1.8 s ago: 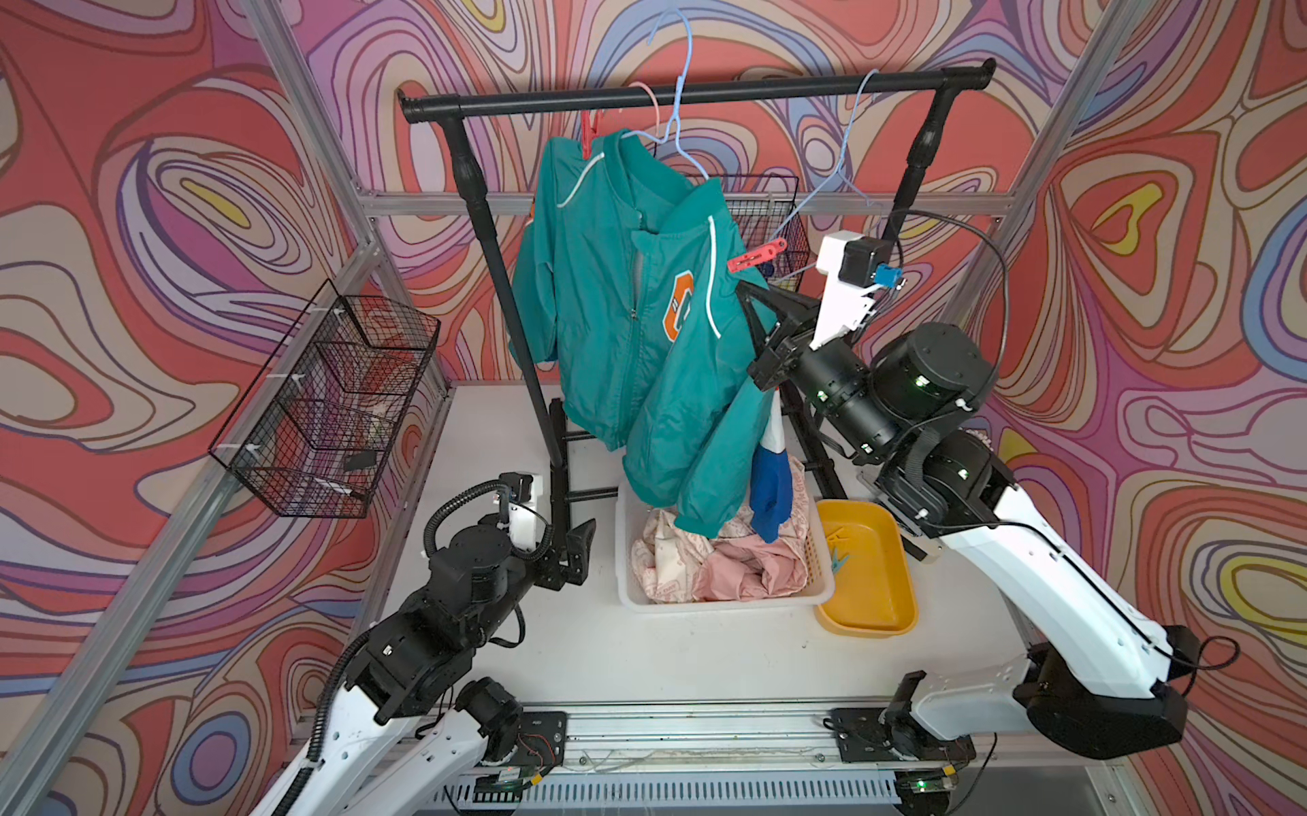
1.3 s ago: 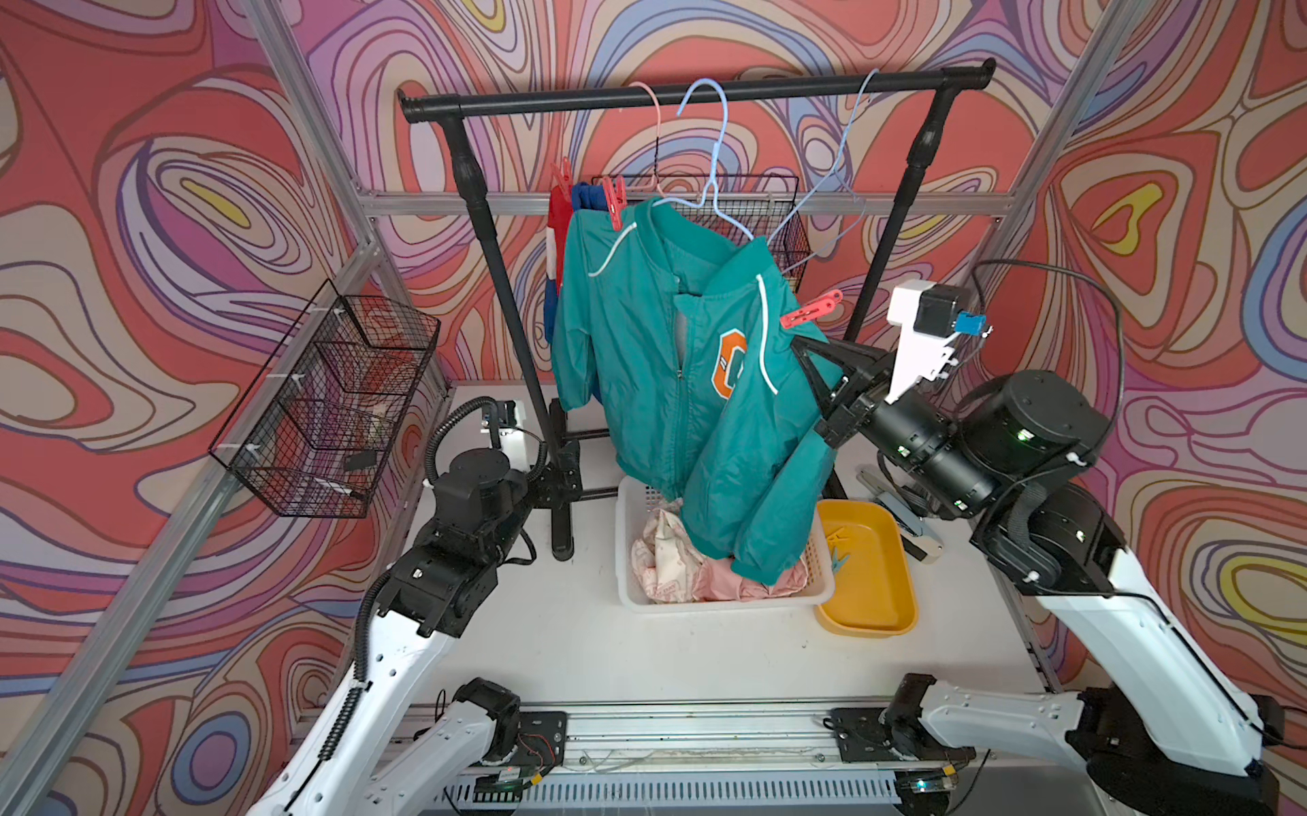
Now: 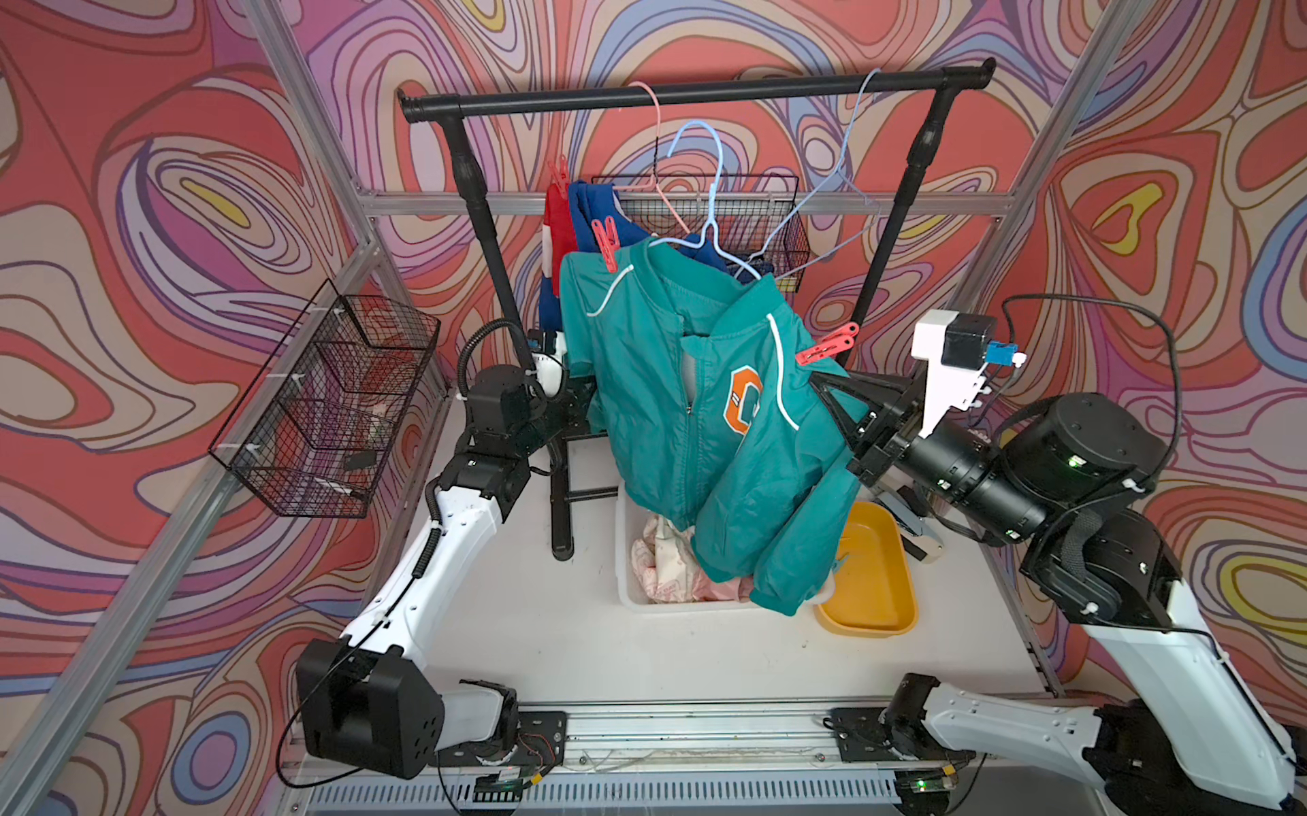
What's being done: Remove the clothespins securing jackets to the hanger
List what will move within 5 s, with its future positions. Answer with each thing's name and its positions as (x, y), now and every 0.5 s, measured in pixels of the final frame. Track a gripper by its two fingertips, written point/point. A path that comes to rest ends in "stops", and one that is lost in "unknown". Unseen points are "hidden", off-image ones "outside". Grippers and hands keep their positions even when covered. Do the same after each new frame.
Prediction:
teal jacket: (711, 412) (665, 415) (654, 424) (694, 449) (717, 477) (719, 494) (716, 499) (712, 500) (709, 500) stops
pale blue hanger: (707, 257) (653, 271) (645, 293) (684, 328) (692, 370) (690, 399) (680, 408) (677, 412) (677, 414) (676, 418) (674, 427)
red clothespin: (827, 345) (768, 336) (753, 339) (788, 361) (792, 395) (778, 424) (761, 433) (758, 436) (758, 437) (757, 441) (755, 451)
red clothespin: (607, 243) (550, 264) (543, 291) (591, 333) (611, 379) (618, 407) (612, 415) (609, 419) (608, 422) (606, 426) (606, 434)
robot's left gripper: (596, 379)/(597, 379) (570, 398)/(571, 399) (589, 434)/(590, 434) (661, 461)/(662, 461) (688, 493)/(689, 493) (694, 514)/(695, 514) (687, 517)/(695, 519) (664, 507)/(683, 514) (706, 574)/(707, 574) (720, 565)/(721, 565) (711, 560)/(728, 566)
robot's right gripper: (813, 374)/(815, 372) (717, 361)/(719, 359) (740, 369)/(741, 368) (779, 377)/(780, 376) (789, 422)/(790, 421) (778, 443)/(779, 442) (757, 453)/(757, 452) (752, 455)/(753, 454) (753, 453)/(753, 452) (754, 465)/(755, 464) (751, 480)/(752, 479)

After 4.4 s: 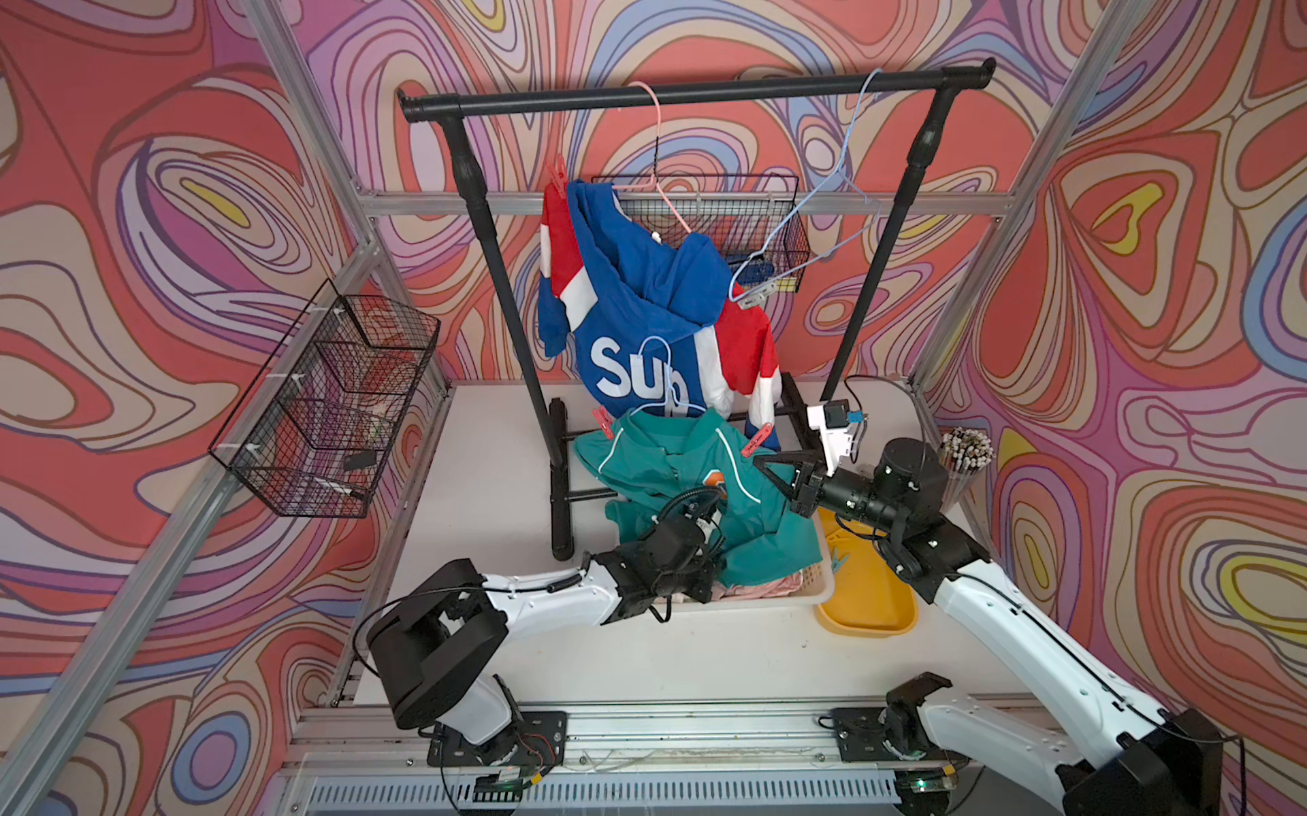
teal jacket: (707, 500) (706, 507) (705, 514) (704, 519) stops
pale blue hanger: (676, 416) (674, 425) (673, 433) (671, 440) (668, 447) stops
red clothespin: (758, 439) (755, 449) (753, 459) (748, 468) (741, 473) (741, 474) (740, 476) (740, 482) stops
robot's left gripper: (718, 565)/(719, 565) (717, 561)/(724, 563) (666, 550)/(700, 563) (630, 472)/(669, 479) (639, 419)/(668, 421) (654, 418)/(666, 419) (662, 414)/(664, 414) stops
robot's right gripper: (755, 459)/(756, 458) (751, 480)/(752, 479) (750, 482)/(751, 481) (742, 489)/(743, 488) (740, 492)/(741, 491) (740, 493)/(741, 492) (738, 494)/(740, 493) (735, 488)/(756, 468) (733, 471)/(745, 462) (735, 473)/(742, 467) (736, 473)/(739, 470)

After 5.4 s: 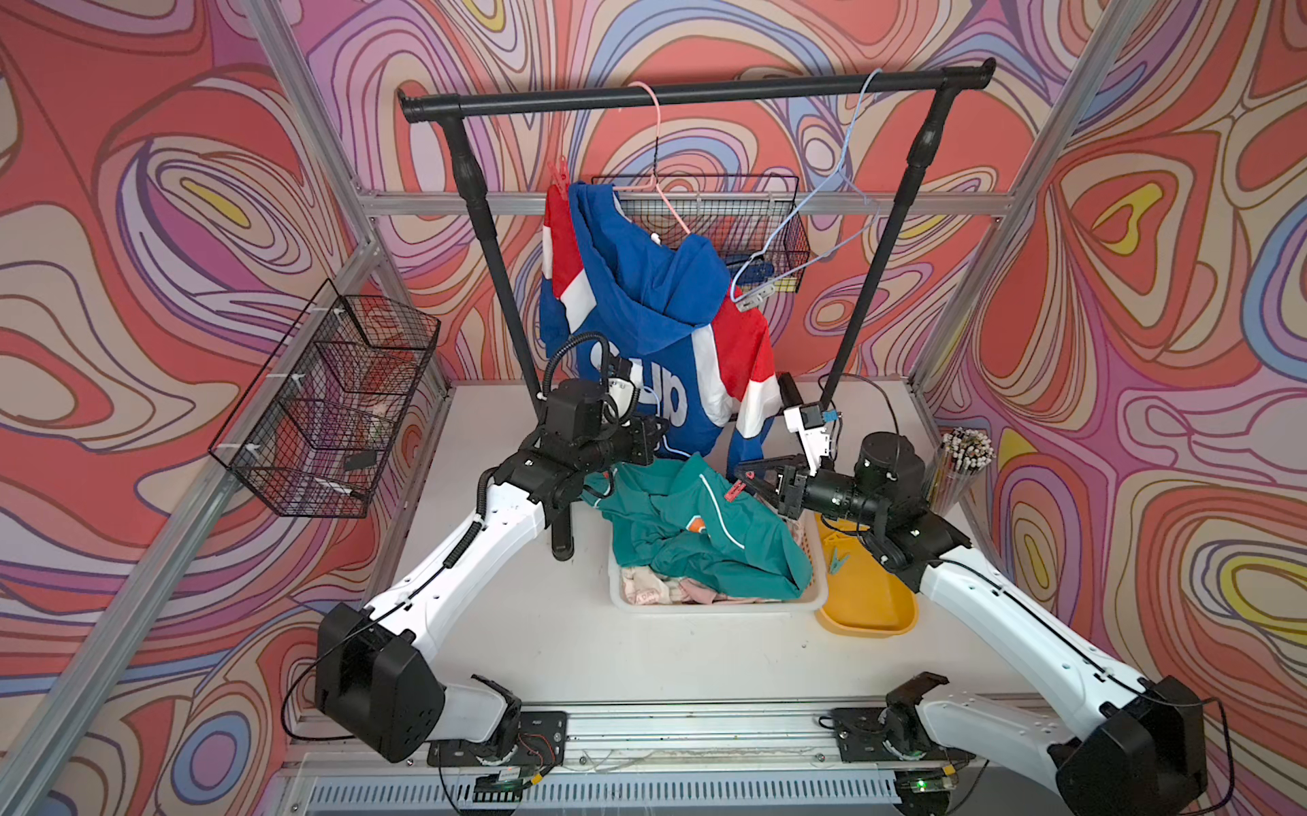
pale blue hanger: (664, 457) (664, 457) (664, 465) (670, 467) (671, 463) (677, 455) (692, 460) (713, 472) (713, 482) stops
red clothespin: (737, 488) (747, 463) (847, 498) (839, 539) hidden hidden hidden (837, 553) stops
robot's left gripper: (666, 424)/(668, 424) (666, 427)/(668, 427) (669, 433)/(672, 433) (674, 437)/(676, 437) (676, 434)/(678, 434) (681, 422)/(683, 423) (698, 430)/(700, 430) (719, 447)/(721, 448) (714, 459)/(722, 462) (700, 468)/(720, 474) (698, 472)/(719, 479)
robot's right gripper: (736, 470)/(738, 468) (751, 443)/(754, 442) (845, 490)/(849, 492) (842, 519)/(858, 530) (801, 457)/(819, 460) (708, 512)/(709, 512) (779, 496)/(780, 496) (781, 492)/(781, 492) (738, 452)/(757, 448) (703, 445)/(728, 440) (698, 442)/(714, 439)

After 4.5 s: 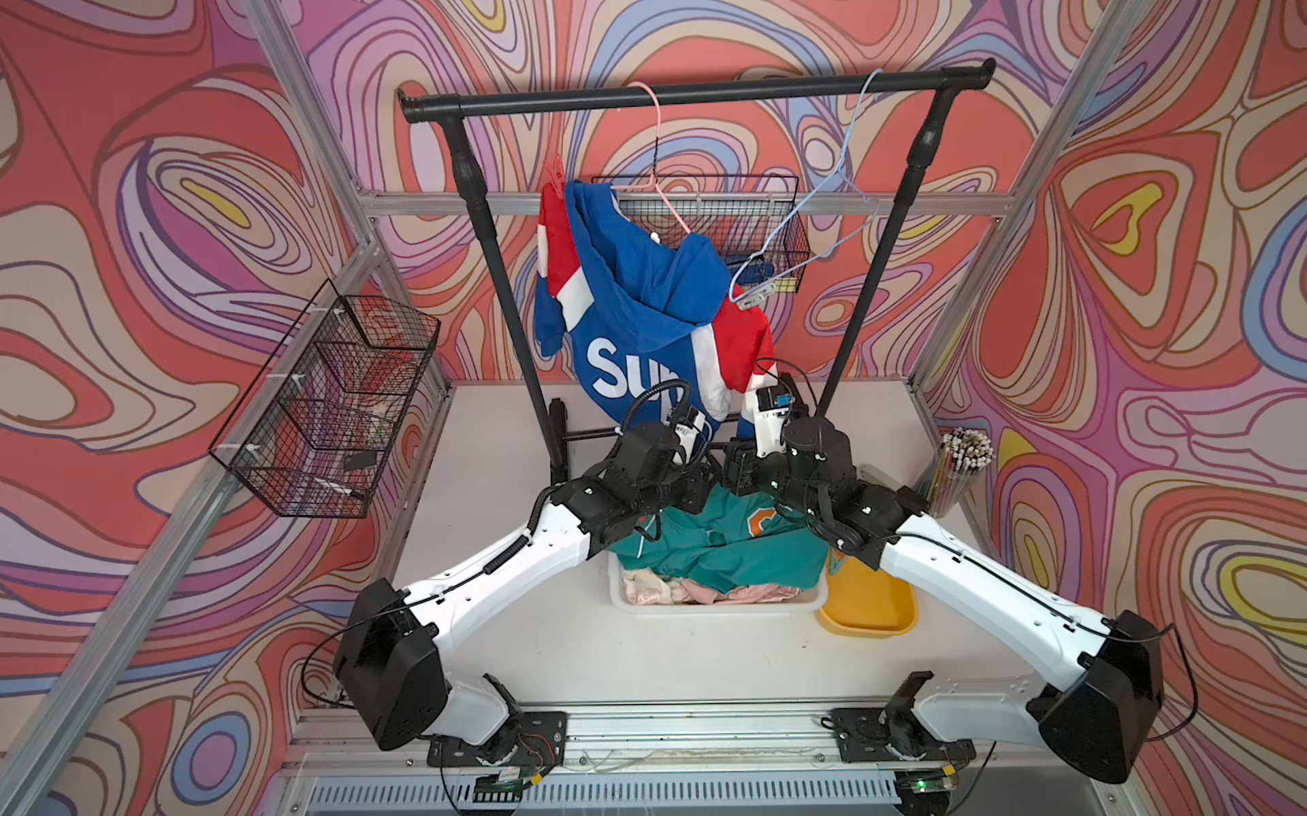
robot's left gripper: (700, 468)/(720, 474) (698, 472)/(719, 479) (695, 471)/(720, 480) (665, 461)/(701, 472) (599, 498)/(630, 500) (618, 492)/(642, 498) (624, 496)/(644, 500) (628, 496)/(641, 498) (632, 496)/(638, 497) (634, 494)/(636, 494) (623, 493)/(644, 494)
robot's right gripper: (704, 446)/(729, 441) (698, 442)/(715, 439) (698, 440)/(701, 440) (699, 443)/(701, 442) (707, 440)/(709, 439) (702, 445)/(704, 444) stops

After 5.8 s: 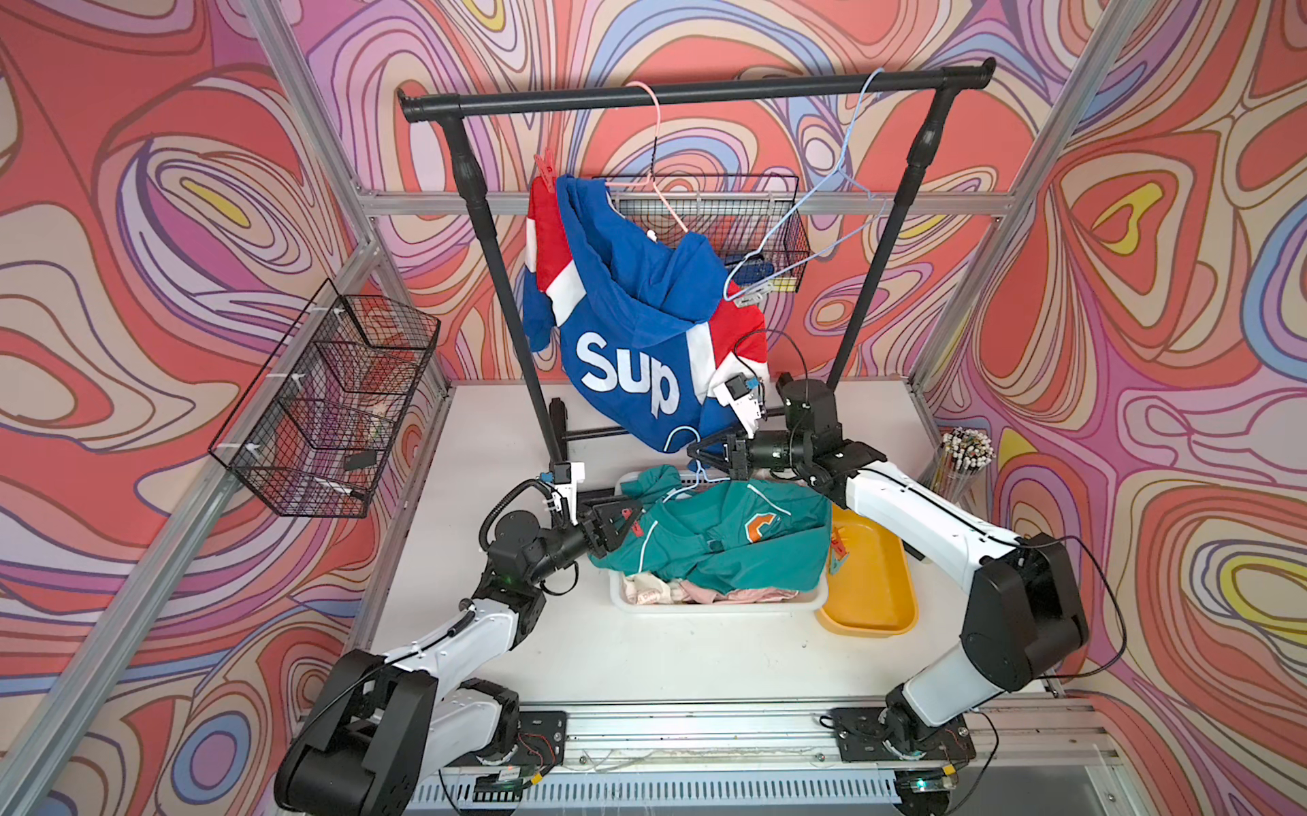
red clothespin: (635, 526) (635, 528) (635, 530) (635, 529) (648, 527) (643, 512) (636, 503) stops
robot's left gripper: (628, 499)/(641, 505) (632, 501)/(640, 504) (633, 503)/(639, 505) (636, 504)/(638, 504) (654, 501)/(655, 502) (643, 477)/(645, 477) (635, 468)/(638, 467) stops
robot's right gripper: (688, 452)/(689, 451) (688, 455)/(688, 454) (688, 455)/(689, 454) (688, 456)/(689, 455) (687, 454)/(688, 453) (691, 454)/(692, 453) (677, 470)/(700, 453) (633, 489)/(653, 472) (631, 499)/(649, 482) (631, 505)/(647, 489) (624, 506)/(636, 495)

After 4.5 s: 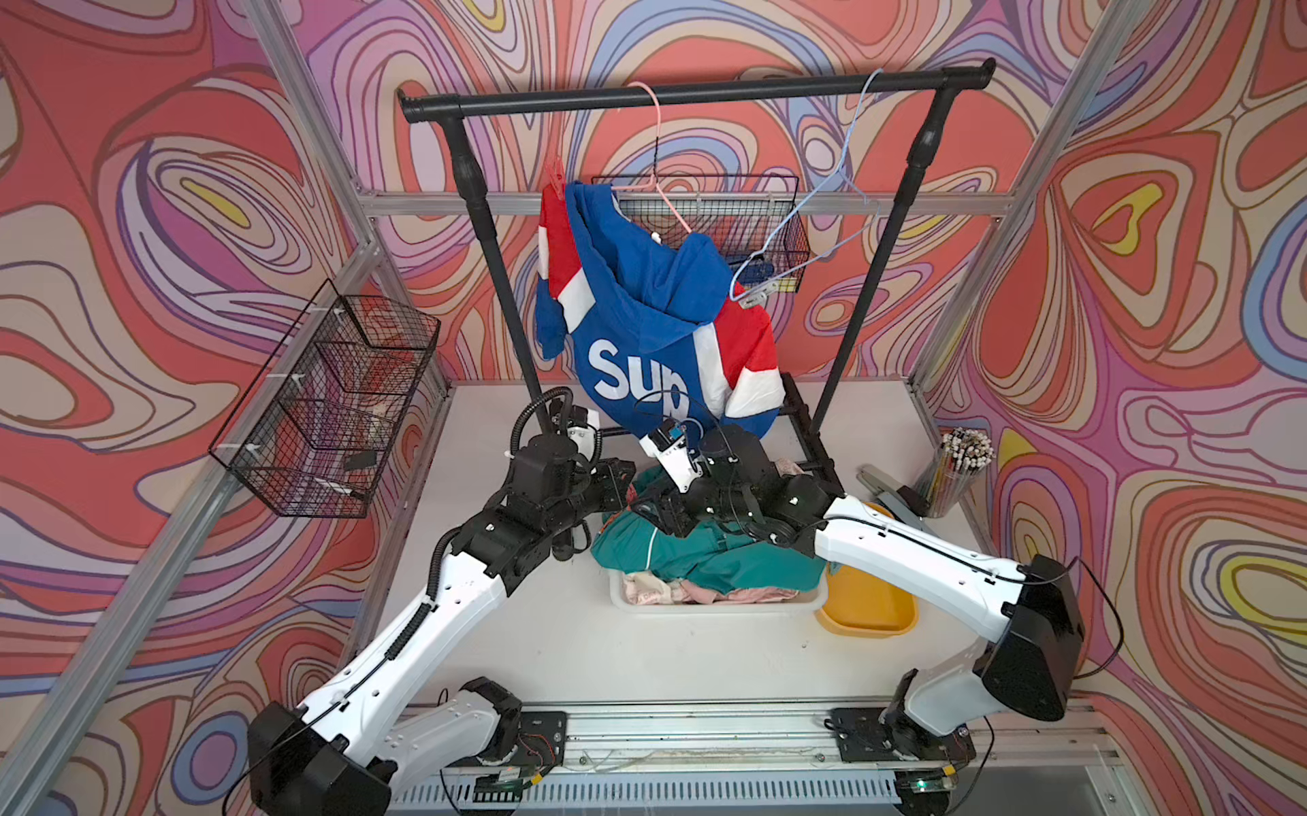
red clothespin: (631, 498) (631, 496) (631, 496) (631, 496) (761, 496) (837, 538) (849, 554) hidden (850, 555) stops
robot's left gripper: (631, 467)/(634, 466) (632, 467)/(635, 466) (632, 466)/(635, 466) (619, 469)/(645, 466) (577, 459)/(626, 457) (584, 474)/(632, 477) (581, 484)/(630, 487) (578, 494)/(627, 497) stops
robot's right gripper: (631, 505)/(647, 489) (624, 506)/(636, 495) (621, 498)/(627, 492) (623, 498)/(628, 494) (732, 473)/(738, 472) (860, 540)/(865, 545) (863, 523)/(881, 541) (703, 454)/(729, 454) (678, 443)/(707, 442) (677, 448)/(694, 448) (685, 446)/(688, 446)

